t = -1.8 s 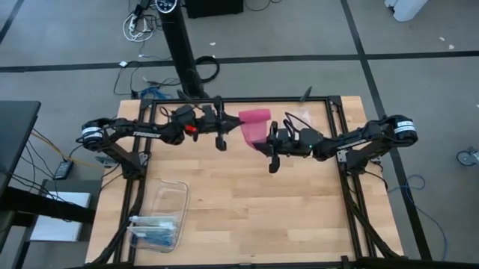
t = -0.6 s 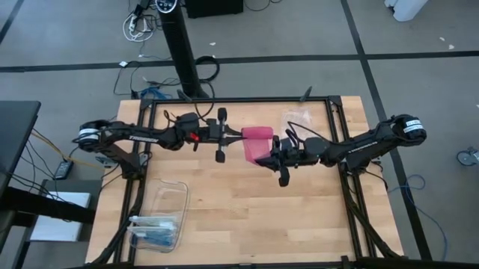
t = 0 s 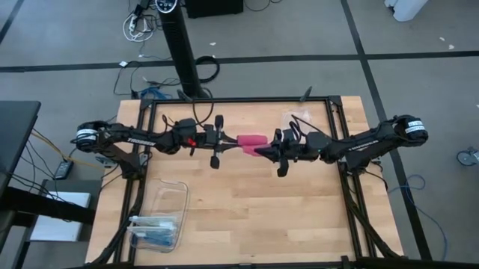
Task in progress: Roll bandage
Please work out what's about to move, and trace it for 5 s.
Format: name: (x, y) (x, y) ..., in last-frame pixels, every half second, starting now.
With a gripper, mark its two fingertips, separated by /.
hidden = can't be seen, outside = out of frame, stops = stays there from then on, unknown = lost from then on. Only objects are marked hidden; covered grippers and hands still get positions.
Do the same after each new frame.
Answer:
pink bandage roll: (253, 144) (253, 149) (253, 154) (253, 157) (253, 156) (250, 152) (244, 150) (247, 160) stops
robot's left gripper: (241, 143)/(241, 144) (242, 154)/(242, 155) (241, 161)/(241, 162) (241, 166)/(241, 167) (242, 167)/(241, 168) (242, 157)/(242, 158) (238, 156)/(238, 156) (239, 165)/(239, 166) stops
robot's right gripper: (255, 151)/(255, 150) (255, 146)/(255, 140) (255, 153)/(255, 145) (255, 151)/(255, 144) (255, 158)/(254, 147) (253, 155)/(253, 149) (253, 152)/(254, 148) (253, 155)/(254, 144) (247, 160)/(246, 150) (248, 163)/(247, 160) (249, 159)/(248, 155)

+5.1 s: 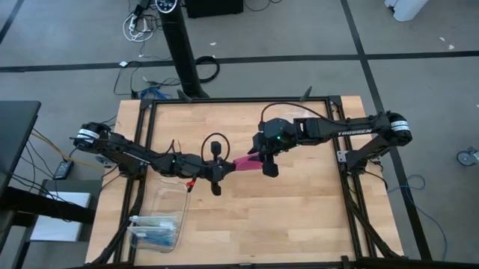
pink bandage roll: (248, 163) (248, 163) (248, 161) (249, 160) (249, 165) (249, 166) (249, 167) (249, 167) (247, 159) (247, 149) (249, 135)
robot's left gripper: (239, 166)/(239, 167) (239, 166)/(239, 167) (239, 166)/(239, 167) (239, 168)/(239, 169) (240, 171)/(240, 172) (240, 173)/(240, 174) (240, 172)/(239, 173) (239, 167)/(239, 168) (238, 164)/(238, 165) (238, 150)/(238, 151) (242, 136)/(242, 137)
robot's right gripper: (249, 160)/(249, 155) (250, 165)/(249, 156) (251, 159)/(251, 158) (252, 149)/(252, 149) (245, 155)/(245, 155) (245, 158)/(245, 152) (249, 146)/(250, 137) (255, 152)/(255, 142) (257, 161)/(257, 152) (259, 164)/(258, 153) (255, 152)/(254, 143)

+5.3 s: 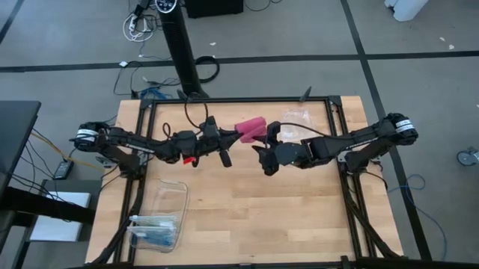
pink bandage roll: (251, 129) (241, 140) (235, 146) (235, 146) (234, 146) (234, 146) (234, 147) (232, 150) (232, 151) (232, 154) (232, 157)
robot's left gripper: (242, 132)/(243, 133) (235, 151)/(235, 152) (226, 146)/(227, 149) (226, 148)/(229, 155) (224, 155)/(228, 163) (225, 151)/(227, 155) (223, 144)/(224, 147) (224, 147)/(225, 149) (228, 149)/(229, 152) (229, 157)/(230, 160) (232, 155)/(233, 158)
robot's right gripper: (253, 146)/(253, 138) (259, 167)/(258, 159) (260, 170)/(259, 161) (259, 172)/(259, 163) (254, 164)/(255, 156) (235, 146)/(235, 145) (233, 142)/(233, 142) (237, 153)/(237, 153) (236, 149)/(236, 149) (235, 146)/(235, 146) (237, 153)/(237, 153)

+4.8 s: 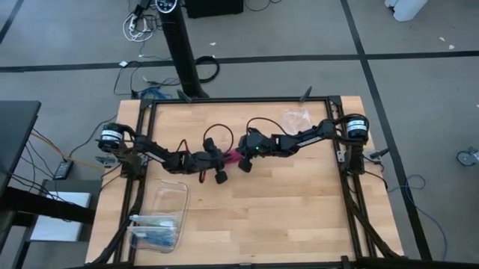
robot's right gripper: (236, 151)/(237, 151) (237, 159)/(237, 158) (238, 164)/(238, 164) (238, 168)/(238, 168) (238, 158)/(238, 158) (238, 160)/(238, 159) (236, 159)/(237, 154) (275, 147)/(276, 140) (299, 147)/(299, 140) (298, 141)/(298, 138) (288, 136)/(288, 135)

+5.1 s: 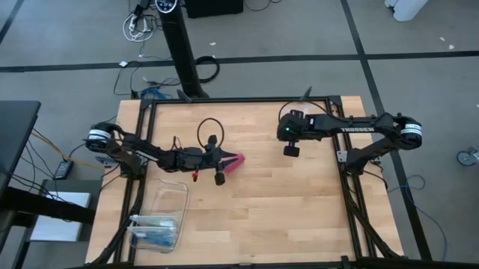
robot's right gripper: (285, 134)/(285, 134) (276, 148)/(276, 148) (281, 154)/(282, 149) (283, 149)/(283, 143) (288, 146)/(290, 139) (296, 137)/(297, 133) (296, 135)/(296, 134) (296, 137)/(297, 133) (293, 131)/(293, 130) (296, 135)/(298, 130) (293, 134)/(293, 134)

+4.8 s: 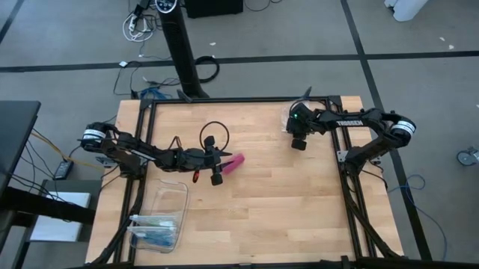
small clear plastic bag: (296, 118) (286, 127) (262, 146) (252, 153) (250, 156) (250, 157) (250, 160) (252, 157) (247, 151) (244, 146) (245, 146)
robot's left gripper: (232, 154)/(234, 162) (234, 150)/(236, 157) (246, 146)/(246, 154) (248, 147)/(248, 155) (249, 152)/(249, 159) (250, 154)/(250, 159) (253, 160)/(253, 164) (254, 157)/(254, 157) (241, 144)/(241, 144) (233, 140)/(233, 140) (236, 143)/(236, 143)
robot's right gripper: (294, 135)/(295, 130) (284, 141)/(285, 141) (268, 155)/(268, 155) (265, 160)/(265, 160) (265, 163)/(265, 163) (265, 163)/(265, 163) (265, 163)/(265, 163) (265, 158)/(265, 154) (273, 150)/(273, 142) (267, 144)/(267, 138) (260, 144)/(260, 143)

